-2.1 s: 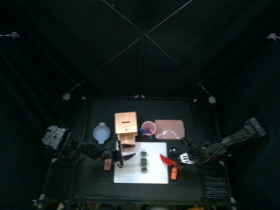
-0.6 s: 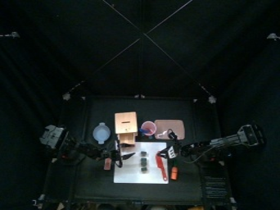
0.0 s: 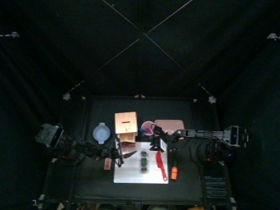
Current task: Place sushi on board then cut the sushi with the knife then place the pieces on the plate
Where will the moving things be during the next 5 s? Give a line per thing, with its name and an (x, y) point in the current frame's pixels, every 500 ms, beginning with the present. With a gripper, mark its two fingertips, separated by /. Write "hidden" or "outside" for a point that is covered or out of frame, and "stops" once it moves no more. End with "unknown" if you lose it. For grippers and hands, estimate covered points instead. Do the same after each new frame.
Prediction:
robot's left gripper: (133, 141)/(135, 151) (130, 138)/(132, 148) (130, 138)/(132, 148) (130, 139)/(132, 149) (131, 139)/(133, 150) (131, 140)/(133, 150) (131, 140)/(133, 150) (131, 140)/(133, 150) (130, 140)/(132, 150) (129, 139)/(131, 149) (126, 137)/(128, 146)
robot's right gripper: (150, 151)/(151, 145) (146, 153)/(146, 146) (152, 158)/(152, 153) (150, 153)/(151, 147) (156, 144)/(160, 138) (152, 150)/(155, 143) (155, 152)/(158, 144) (160, 152)/(164, 144) (147, 156)/(149, 148) (142, 156)/(144, 148) (141, 155)/(143, 147)

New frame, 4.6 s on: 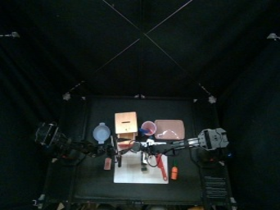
sushi roll piece: (143, 153) (143, 153) (143, 153) hidden hidden hidden (160, 132) stops
robot's left gripper: (129, 139)/(131, 149) (125, 136)/(127, 146) (123, 134)/(126, 144) stops
robot's right gripper: (142, 156)/(143, 148) (141, 155)/(143, 147) (142, 155)/(144, 148) (143, 154)/(144, 149) (160, 141)/(163, 137) (159, 130)/(162, 128) (156, 131)/(163, 127) (157, 148)/(161, 140) (143, 159)/(145, 150) (141, 161)/(143, 152) (141, 162)/(142, 152)

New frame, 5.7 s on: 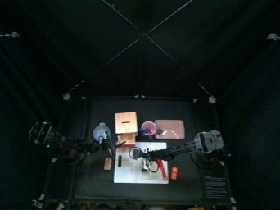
sushi roll piece: (144, 161) hidden hidden (166, 127) stops
robot's right gripper: (143, 163)/(144, 154) (149, 156)/(150, 149) (165, 137)/(170, 132) (162, 129)/(168, 124) (161, 140)/(167, 133) (149, 162)/(152, 153) (148, 169)/(149, 159) (145, 169)/(146, 159) (144, 166)/(144, 162) (146, 164)/(146, 160) (145, 162)/(144, 158)

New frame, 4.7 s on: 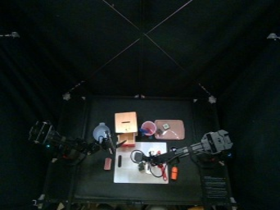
sushi roll piece: (141, 165) (141, 165) (141, 165) (141, 165) (141, 165) (141, 165) hidden hidden (172, 128) stops
robot's right gripper: (144, 162)/(144, 159) (143, 164)/(142, 160) (141, 166)/(138, 159) (142, 167)/(139, 160) (141, 167)/(139, 160) (142, 166)/(140, 161) (156, 150)/(157, 145) (172, 132)/(176, 129) (166, 131)/(173, 127) (156, 156)/(159, 147) (141, 173)/(142, 163)

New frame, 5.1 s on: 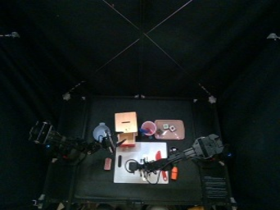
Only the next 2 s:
sushi roll piece: (141, 169) hidden hidden hidden (178, 132)
robot's right gripper: (140, 175)/(140, 164) (142, 170)/(142, 164) (164, 137)/(167, 133) (175, 132)/(179, 130) (174, 131)/(181, 128)

